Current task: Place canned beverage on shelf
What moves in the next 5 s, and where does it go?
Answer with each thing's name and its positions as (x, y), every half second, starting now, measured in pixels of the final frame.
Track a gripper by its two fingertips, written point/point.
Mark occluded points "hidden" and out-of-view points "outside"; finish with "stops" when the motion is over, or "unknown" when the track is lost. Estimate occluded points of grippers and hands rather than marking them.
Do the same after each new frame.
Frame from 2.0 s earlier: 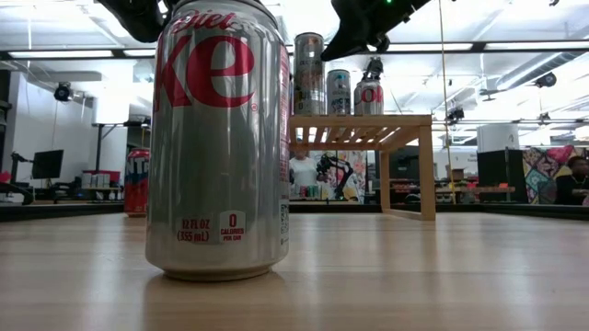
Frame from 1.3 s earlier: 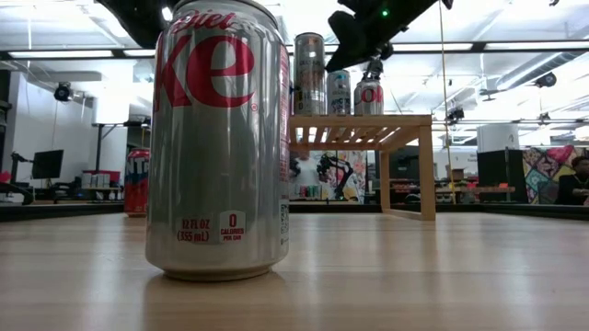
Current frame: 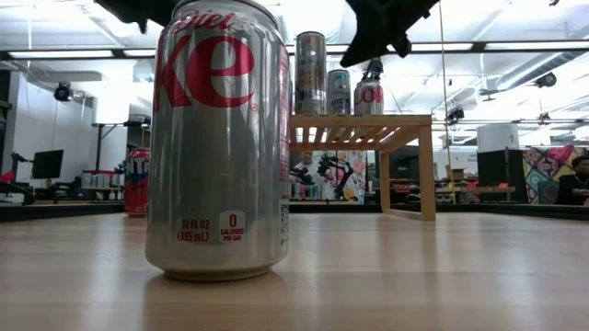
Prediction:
robot's left gripper: (275, 57)/(275, 57) (225, 10)/(225, 10) (205, 14)/(205, 14) (210, 12)/(210, 12) (210, 10)/(210, 10) (211, 8)/(211, 8) stops
robot's right gripper: (341, 64)/(342, 64) (322, 11)/(322, 11) (342, 9)/(342, 10) outside outside outside outside outside outside outside outside

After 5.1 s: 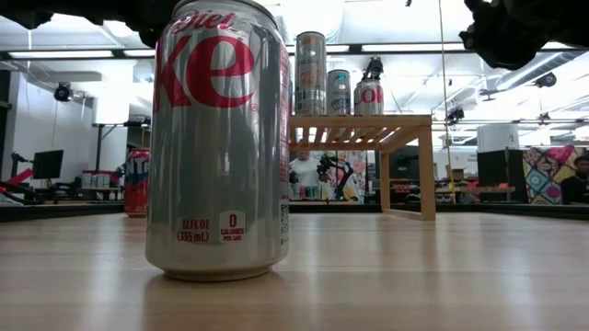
silver Diet Coke can: hidden hidden (450, 24) hidden (340, 2) (346, 19) (390, 45) (399, 76) (397, 83) stops
robot's left gripper: (211, 5)/(211, 5) (211, 5)/(211, 5) (211, 5)/(211, 5) (211, 5)/(211, 5) outside outside outside stops
robot's right gripper: outside outside outside/(484, 11) outside outside (343, 9)/(350, 30) (385, 45)/(388, 55) (395, 78)/(398, 81) (393, 86)/(396, 89) stops

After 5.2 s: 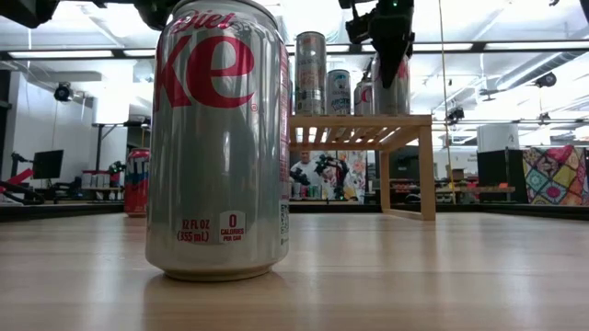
silver Diet Coke can: (391, 85) (389, 86) (386, 86) (385, 86) (384, 86) (378, 86) (375, 86) (374, 86) (372, 86) stops
robot's right gripper: (387, 87)/(389, 90) (382, 88)/(386, 91) (381, 89)/(385, 91) (376, 88)/(382, 91) (375, 89)/(383, 92) (368, 87)/(376, 92) (367, 87)/(375, 92) (365, 87)/(375, 92) (362, 87)/(371, 91) (360, 91)/(369, 95) (358, 94)/(368, 98)

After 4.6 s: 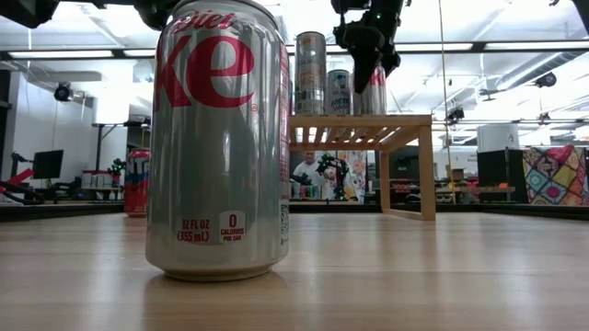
robot's right gripper: (359, 93)/(368, 97) (357, 91)/(368, 95) (352, 79)/(363, 84) (355, 83)/(367, 89) (355, 89)/(366, 94) (355, 89)/(367, 94) (356, 90)/(368, 94) (353, 83)/(367, 89) (343, 41)/(360, 49) (349, 26)/(357, 31) (349, 23)/(350, 25)

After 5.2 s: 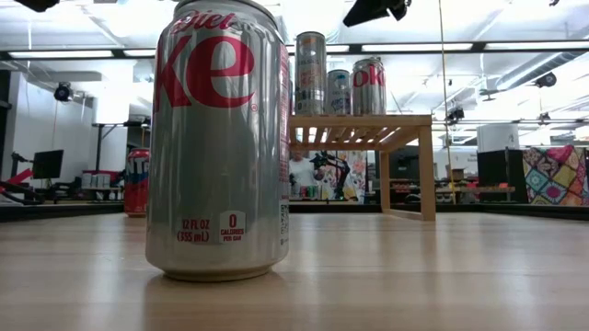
robot's right gripper: (344, 25)/(344, 25) (339, 46)/(339, 46) (351, 41)/(351, 41) (367, 60)/(368, 60) (370, 65)/(370, 65) (373, 65)/(373, 65) (371, 63)/(371, 63) (370, 52)/(370, 52) (358, 59)/(358, 59) (365, 67)/(366, 67) (361, 59)/(361, 59)

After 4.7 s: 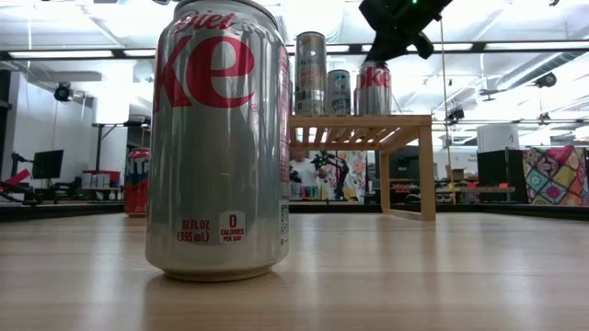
robot's right gripper: (364, 65)/(365, 66) (354, 47)/(354, 47) (365, 60)/(365, 60) (368, 61)/(368, 61) (367, 62)/(367, 62) (367, 63)/(367, 63) (349, 70)/(350, 70) (357, 74)/(357, 74) (359, 75)/(359, 75) (356, 58)/(356, 58) (378, 77)/(378, 77)

